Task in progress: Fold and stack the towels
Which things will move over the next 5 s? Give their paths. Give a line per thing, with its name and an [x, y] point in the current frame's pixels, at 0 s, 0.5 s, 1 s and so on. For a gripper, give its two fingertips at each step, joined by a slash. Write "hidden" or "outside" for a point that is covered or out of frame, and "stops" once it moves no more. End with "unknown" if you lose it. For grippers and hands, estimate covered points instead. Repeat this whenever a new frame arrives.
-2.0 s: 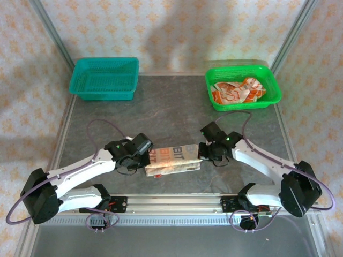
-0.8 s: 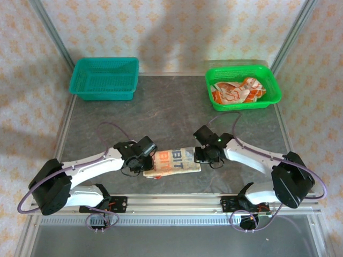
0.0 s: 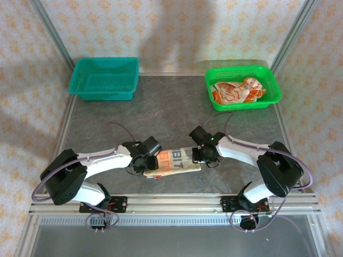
beige towel with letters: [172, 163] [174, 161] [174, 149] [165, 117] [156, 95] [139, 84] [134, 77] [129, 70] [128, 71] [127, 72] [121, 74]
robot's left gripper: [145, 168]/[154, 166] [153, 165]/[153, 165] [156, 146]/[156, 146] [154, 107]/[154, 107] [148, 82]/[149, 82] [127, 72]/[127, 72] [121, 63]/[121, 63] [111, 66]/[111, 66] [112, 72]/[112, 72] [109, 74]/[109, 74] [103, 78]/[104, 78]
robot's right gripper: [196, 160]/[201, 160] [195, 159]/[202, 159] [186, 141]/[205, 141] [189, 126]/[209, 127] [189, 126]/[208, 126] [187, 128]/[207, 129] [186, 130]/[205, 131] stops

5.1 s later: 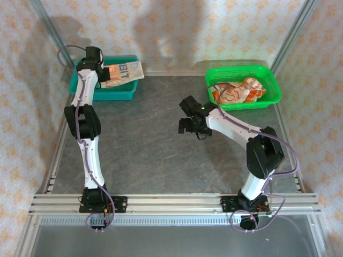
beige towel with letters: [120, 74] [117, 81] [117, 81] [115, 88] [114, 96] [115, 99] [118, 103] [118, 104] [119, 105] [116, 106] [114, 107]
teal plastic basket: [105, 78] [105, 78] [105, 78] [104, 88] [103, 97] [104, 99] [107, 101] stops
robot's left gripper: [102, 78]/[102, 78] [93, 83]/[106, 80] [97, 87]/[111, 81] [112, 98]/[125, 92] [108, 111]/[122, 106] [131, 97]/[144, 93] [139, 114]/[151, 111] [135, 105]/[136, 105] [125, 113]/[125, 113] [115, 113]/[115, 113] [107, 111]/[107, 111]
robot's right gripper: [185, 130]/[204, 132] [183, 132]/[203, 133] [183, 132]/[202, 134] [182, 134]/[201, 136] [182, 137]/[201, 139] stops

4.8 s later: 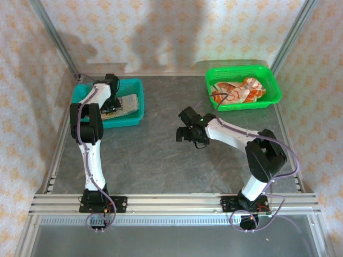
orange and white lion towel: [238, 92] [238, 92] [238, 92] [238, 92] [238, 92] [238, 92] [238, 88] [221, 82] [193, 102] [189, 116] [188, 122]
robot's left gripper: [109, 113]/[109, 113] [107, 107]/[109, 107] [104, 114]/[122, 107] [119, 126]/[137, 120] [124, 118]/[142, 112] [123, 119]/[141, 112] [123, 118]/[141, 112] [125, 116]/[142, 110] [125, 117]/[142, 110] [128, 124]/[145, 117] [146, 131]/[158, 129]
robot's right gripper: [181, 138]/[200, 140] [182, 138]/[201, 140] [183, 123]/[202, 125] [207, 99]/[225, 104] [242, 85]/[252, 91] [246, 95]/[246, 95] [254, 73]/[254, 73] [226, 41]/[226, 41] [198, 72]/[198, 72] [177, 126]/[182, 127] [185, 131]/[194, 133]

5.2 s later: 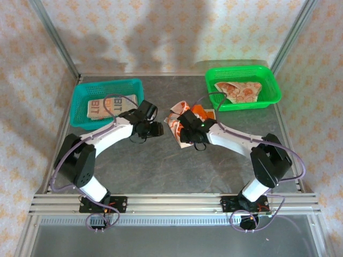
orange and white lion towel: [188, 122] [188, 122] [184, 126] [187, 130] [189, 131] [189, 131] [188, 131] [182, 131] stops
robot's left gripper: [152, 133]/[161, 132] [154, 132]/[162, 130] [145, 119]/[154, 117] [160, 131]/[168, 130] [166, 137]/[172, 135] [167, 134]/[173, 134] [166, 133]/[166, 133] [153, 132]/[153, 132] [152, 138]/[152, 138] stops
robot's right gripper: [185, 137]/[193, 137] [183, 144]/[187, 143] [176, 129]/[176, 129] [198, 137]/[198, 137] [198, 137]/[198, 137] [197, 136]/[197, 136] [197, 136]/[197, 136] [195, 121]/[200, 124] [192, 125]/[198, 127] [182, 129]/[187, 130] [179, 130]/[184, 131]

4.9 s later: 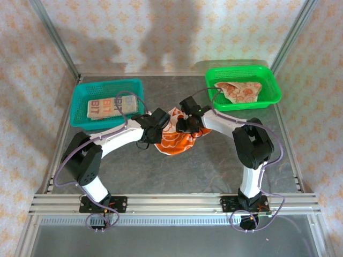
orange and white lion towel: [180, 132] [180, 131] [177, 116] [175, 107] [174, 109] [174, 110] [178, 110] [183, 113] [184, 120] [184, 122] [184, 125]
robot's left gripper: [152, 138]/[152, 138] [153, 136]/[153, 136] [148, 102]/[148, 102] [144, 62]/[144, 62] [141, 65]/[141, 65] [141, 68]/[142, 68] [155, 66]/[155, 66] [157, 90]/[157, 90] [160, 105]/[160, 105] [160, 122]/[160, 122] [164, 132]/[164, 132]
robot's right gripper: [179, 130]/[184, 130] [182, 130]/[182, 130] [191, 105]/[191, 105] [203, 64]/[203, 64] [210, 69]/[210, 69] [210, 72]/[210, 72] [195, 63]/[195, 63] [197, 92]/[197, 92] [203, 109]/[203, 109] [207, 123]/[207, 123] [210, 135]/[210, 135]

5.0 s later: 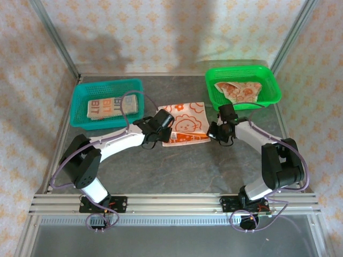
orange and white lion towel: [184, 125] [185, 126] [185, 126] [185, 126] [184, 132] [179, 147] [179, 147] [179, 147] [180, 147] [183, 149] [185, 151]
robot's left gripper: [164, 132]/[164, 132] [165, 141]/[167, 142] [161, 141]/[171, 143] [169, 140]/[175, 141] [167, 146]/[170, 146] [157, 160]/[160, 160] [168, 127]/[168, 127] [162, 128]/[162, 128] [160, 132]/[160, 132] [165, 139]/[165, 139] [158, 132]/[161, 132]
robot's right gripper: [210, 135]/[210, 135] [210, 139]/[211, 139] [209, 136]/[216, 139] [205, 134]/[211, 136] [206, 146]/[208, 147] [207, 157]/[210, 158] [198, 128]/[198, 128] [200, 129]/[200, 129] [200, 128]/[200, 128] [204, 132]/[204, 132] [202, 123]/[207, 124]

